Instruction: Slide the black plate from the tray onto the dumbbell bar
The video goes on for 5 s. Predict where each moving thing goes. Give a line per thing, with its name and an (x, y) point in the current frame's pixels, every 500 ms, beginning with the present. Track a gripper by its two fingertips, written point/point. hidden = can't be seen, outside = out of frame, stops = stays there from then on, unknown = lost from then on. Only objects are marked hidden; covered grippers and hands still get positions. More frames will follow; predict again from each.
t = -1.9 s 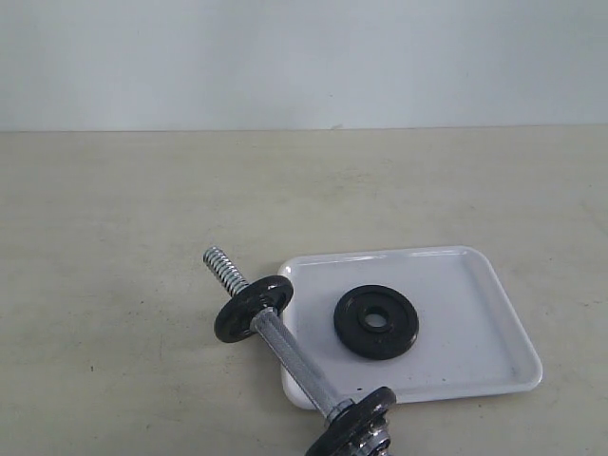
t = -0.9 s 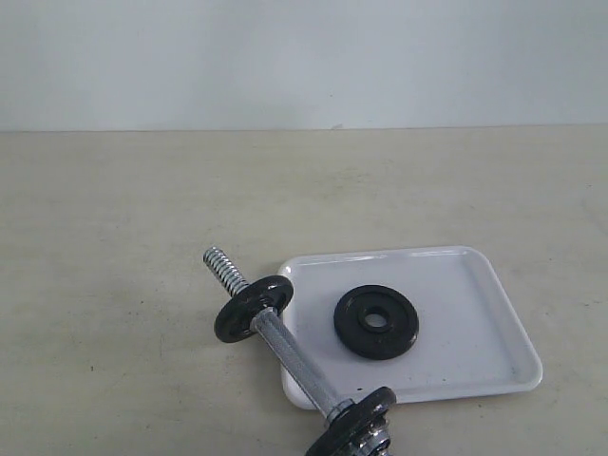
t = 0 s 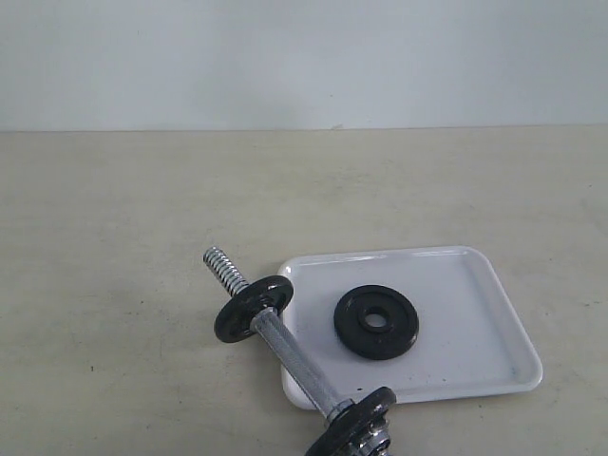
chrome dumbbell with black plates: (301, 365) (301, 365) (301, 365) (301, 365) (301, 365) (301, 365) (301, 365) (301, 365) (301, 365) (303, 362) (261, 355)
robot's left gripper: outside outside (20, 349)/(50, 387) (50, 309)/(86, 328) outside/(35, 217) outside outside (145, 276)/(170, 264) (258, 341)/(294, 325) (260, 352)/(299, 330) (244, 314)/(279, 317)
robot's right gripper: outside (594, 226)/outside (568, 243)/outside (568, 244)/outside (568, 247)/outside (568, 247)/outside (563, 245)/(604, 203) stops

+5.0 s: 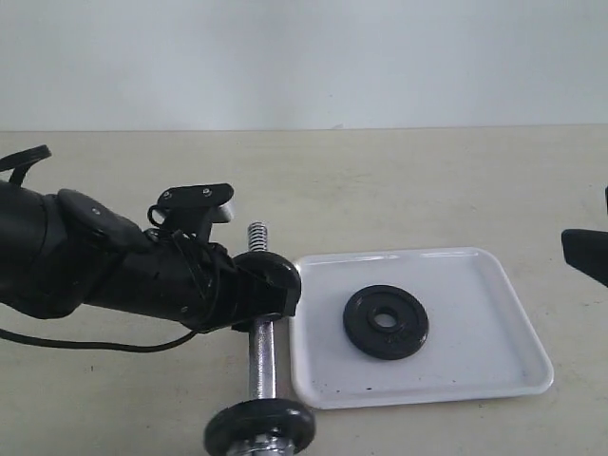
chrome dumbbell with black plates: (261, 355) (218, 366) (211, 357) (211, 357) (210, 355) (159, 383) (125, 395) (124, 383) (124, 372) (126, 369) (127, 368)
robot's left gripper: (244, 314)/(279, 317) (242, 353)/(272, 361) (219, 364)/(246, 379) (227, 351)/(252, 364) (234, 358)/(252, 368) (202, 369)/(217, 386) (154, 355)/(170, 374) (147, 360)/(164, 378) (146, 360)/(163, 378) (149, 355)/(167, 373) (151, 353)/(168, 371)
robot's right gripper: (561, 246)/(601, 204) (559, 243)/(600, 202) (559, 243)/(600, 202) (559, 243)/(600, 202) (559, 243)/(600, 202) (556, 246)/(597, 205) (486, 282)/(519, 250) (478, 290)/(510, 259) (478, 290)/(510, 259) (477, 286)/(511, 257) (463, 291)/(507, 254)

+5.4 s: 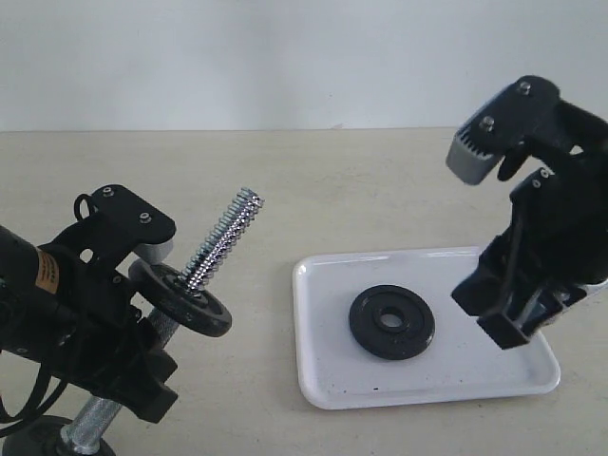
robot's left gripper: (151, 353)/(168, 371) (152, 352)/(169, 370) (154, 348)/(171, 366) (154, 348)/(171, 366) (159, 348)/(177, 364) stops
robot's right gripper: (458, 300)/(484, 267) (473, 311)/(493, 277) (395, 327)/(436, 278) (359, 343)/(415, 279) (363, 335)/(433, 269) (372, 377)/(428, 318) (368, 354)/(421, 296) (355, 338)/(408, 281) (362, 360)/(413, 303) (368, 373)/(421, 320) (363, 384)/(420, 334)

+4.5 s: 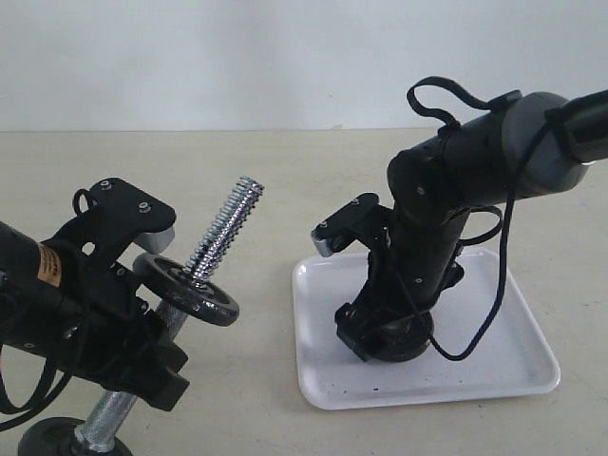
black weight plate: (391, 324) (389, 332) (390, 334) (390, 336) (393, 341) (396, 349) (396, 349) (403, 319) (410, 290) (387, 238) (344, 211)
chrome dumbbell with black plates: (138, 363) (138, 363) (138, 363) (138, 363) (118, 353) (95, 345) (85, 373) (88, 369) (90, 365) (92, 361) (99, 352)
robot's left gripper: (161, 348)/(179, 364) (161, 348)/(179, 364) (161, 348)/(179, 364) (161, 348)/(179, 364) (145, 334)/(160, 354) (115, 326)/(129, 348) (108, 348)/(122, 370) (113, 342)/(128, 364) (113, 342)/(127, 364) (115, 339)/(128, 361) (127, 327)/(139, 349)
robot's right gripper: (368, 374)/(421, 321) (363, 385)/(420, 334) (366, 384)/(420, 337) (366, 386)/(419, 338) (367, 387)/(419, 337) (366, 391)/(418, 340) (365, 390)/(417, 339) (356, 353)/(413, 304) (363, 321)/(423, 274) (343, 249)/(408, 217) (306, 228)/(372, 202)

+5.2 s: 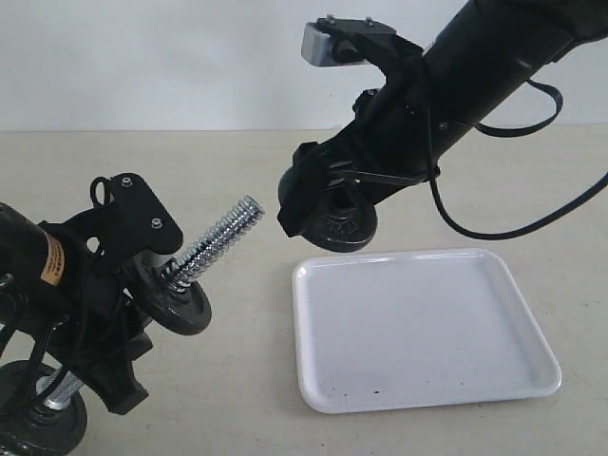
black weight plate: (329, 208) (308, 195) (289, 182) (274, 176) (275, 199) (269, 203) (287, 182) (278, 162) (268, 129) (287, 152) (278, 154)
chrome dumbbell with black plates: (103, 348) (108, 346) (113, 343) (118, 341) (119, 341) (120, 343) (111, 323) (117, 339) (122, 342) (131, 327) (123, 321)
robot's left gripper: (130, 322)/(143, 345) (130, 319)/(142, 343) (137, 313)/(149, 337) (146, 312)/(158, 335) (147, 312)/(159, 335) (149, 316)/(161, 339) (145, 292)/(157, 316) (143, 308)/(155, 333) (151, 315)/(162, 339) (165, 294)/(177, 318) (157, 286)/(171, 308)
robot's right gripper: (287, 223)/(353, 201) (254, 189)/(321, 175) (233, 180)/(301, 171) (233, 187)/(298, 176) (235, 208)/(298, 197) (228, 213)/(292, 205) (255, 174)/(311, 182) (244, 163)/(297, 177) (244, 134)/(301, 152) (250, 139)/(313, 164) (246, 139)/(316, 159)

